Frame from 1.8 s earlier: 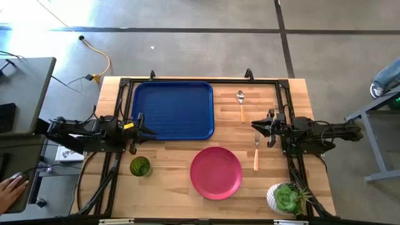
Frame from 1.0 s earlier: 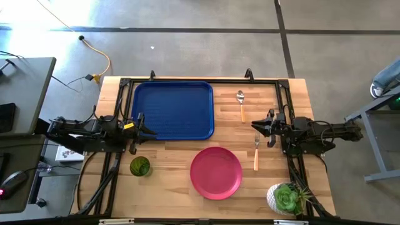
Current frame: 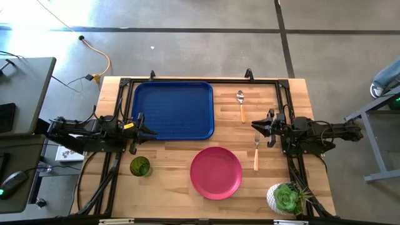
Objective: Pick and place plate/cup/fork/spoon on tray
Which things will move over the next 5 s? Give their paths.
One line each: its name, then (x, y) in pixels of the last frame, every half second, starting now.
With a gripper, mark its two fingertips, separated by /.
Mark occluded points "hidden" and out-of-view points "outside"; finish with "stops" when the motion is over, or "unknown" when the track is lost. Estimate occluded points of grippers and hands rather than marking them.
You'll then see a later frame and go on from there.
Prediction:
robot's right gripper: (252, 125)/(252, 123) (252, 125)/(252, 123) (252, 125)/(252, 123) (252, 125)/(252, 123) (256, 115)/(257, 113) (273, 99)/(273, 97) (273, 87)/(274, 87) (262, 90)/(266, 88) (245, 94)/(251, 93) (243, 100)/(250, 100) (240, 108)/(247, 107)

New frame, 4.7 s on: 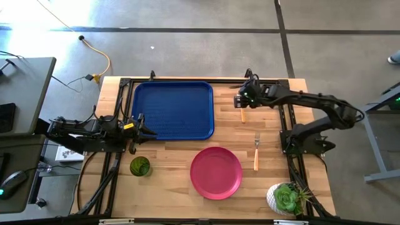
spoon with wooden handle: (241, 106) (241, 106) (241, 106) (241, 106) (239, 105) (236, 104) (226, 97) (212, 86) (208, 83) (206, 94) (204, 105)
robot's right gripper: (241, 103)/(248, 102) (240, 110)/(246, 109) (239, 109)/(246, 108) (239, 110)/(245, 109) (241, 110)/(243, 109) (238, 108)/(239, 108) (225, 103)/(226, 104) (212, 88)/(213, 88) (208, 84)/(209, 84) (201, 102)/(202, 102) (202, 111)/(203, 111)

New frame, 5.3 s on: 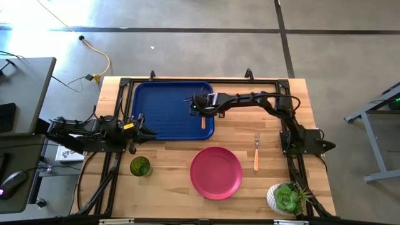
robot's right gripper: (203, 114)/(204, 114) (204, 112)/(205, 113) (204, 113)/(205, 114) (203, 114)/(206, 114) (203, 114)/(206, 114) (204, 113)/(207, 114) (203, 113)/(206, 114) (204, 108)/(207, 108) (209, 103)/(212, 103) (211, 100)/(215, 100) (211, 103)/(216, 102)

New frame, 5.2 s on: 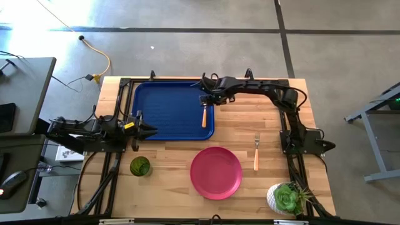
spoon with wooden handle: (205, 111) (205, 111) (209, 111) (215, 111) (218, 111) stops
blue tray: (173, 111) (173, 111) (177, 111) (183, 111) stops
robot's right gripper: (211, 104)/(216, 103) (212, 106)/(217, 105) (216, 106)/(221, 105) (221, 107)/(227, 106) (224, 106)/(229, 105) (227, 105)/(232, 103) (232, 91)/(238, 90) (249, 88)/(255, 88) (234, 100)/(239, 101) (227, 108)/(232, 108) (225, 109)/(230, 109)

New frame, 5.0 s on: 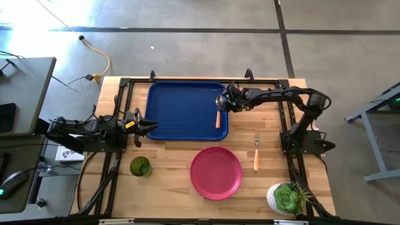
spoon with wooden handle: (219, 111) (221, 111) (227, 111) (227, 111) (227, 111) (227, 111) (227, 111) (229, 111) (232, 111) stops
blue tray: (186, 111) (189, 111) (195, 111) (195, 111) (195, 111) (195, 111) (196, 111) (198, 111) (200, 111) stops
robot's left gripper: (157, 123)/(157, 126) (157, 123)/(157, 126) (157, 123)/(157, 126) (157, 123)/(157, 126) (157, 123)/(157, 126) (157, 123)/(157, 126) (157, 123)/(157, 125) (157, 123)/(157, 125) (157, 123)/(157, 125) (157, 123)/(157, 125) (153, 114)/(153, 117)
robot's right gripper: (225, 109)/(230, 109) (227, 109)/(232, 109) (234, 108)/(239, 108) (231, 108)/(236, 108) (232, 109)/(232, 109) (233, 107)/(233, 107) (232, 111)/(232, 111) (234, 110)/(234, 110) (236, 110)/(236, 110) (243, 109)/(243, 109) (242, 99)/(242, 99)

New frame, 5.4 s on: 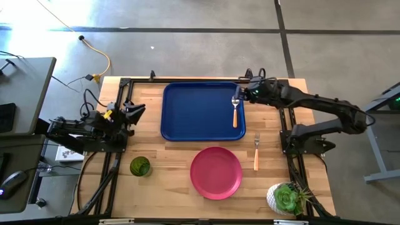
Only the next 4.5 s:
green cup: (141, 166) (141, 166) (141, 166) (141, 166) (141, 166) (141, 166) (141, 166) (142, 167) (143, 167) (156, 160)
robot's left gripper: (145, 106)/(145, 109) (135, 101)/(133, 107) (146, 116)/(145, 124) (141, 138)/(139, 144) (138, 146)/(137, 153) (139, 152)/(138, 159) (141, 153)/(140, 160) (142, 154)/(142, 161) (142, 158)/(142, 158) (149, 155)/(149, 155)
robot's right gripper: (241, 93)/(241, 93) (235, 100)/(235, 100) (230, 101)/(230, 101) (231, 103)/(231, 103) (232, 105)/(232, 105) (231, 106)/(231, 106) (231, 106)/(231, 106) (231, 107)/(231, 107) (231, 108)/(231, 108) (228, 108)/(228, 108)

